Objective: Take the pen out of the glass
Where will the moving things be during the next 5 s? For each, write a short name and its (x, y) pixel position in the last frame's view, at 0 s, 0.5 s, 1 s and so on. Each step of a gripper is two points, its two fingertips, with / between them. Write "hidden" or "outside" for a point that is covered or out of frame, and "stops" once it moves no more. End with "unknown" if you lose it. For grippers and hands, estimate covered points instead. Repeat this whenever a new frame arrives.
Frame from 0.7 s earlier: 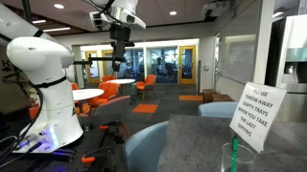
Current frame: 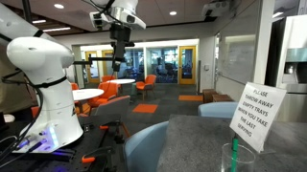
gripper: (117, 71)/(115, 69) (138, 70)/(130, 68) (184, 74)/(161, 75) (204, 94)/(175, 93) (210, 103)/(179, 99) (213, 106)/(183, 102) (228, 124)/(210, 120) (244, 141)/(227, 137) (247, 152)/(237, 149) (242, 154)/(233, 151) (241, 156)/(232, 153)

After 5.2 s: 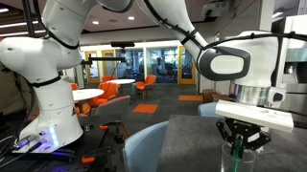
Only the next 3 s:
green pen: (237, 157) (239, 152) (231, 125) (208, 114) (194, 122) (192, 129) (196, 143)
gripper: (241, 157)/(233, 154) (243, 155)/(237, 152) (236, 126)/(230, 124) (211, 111)/(206, 110) (195, 123)/(191, 122) (194, 129)/(189, 127) (213, 121)/(195, 120)

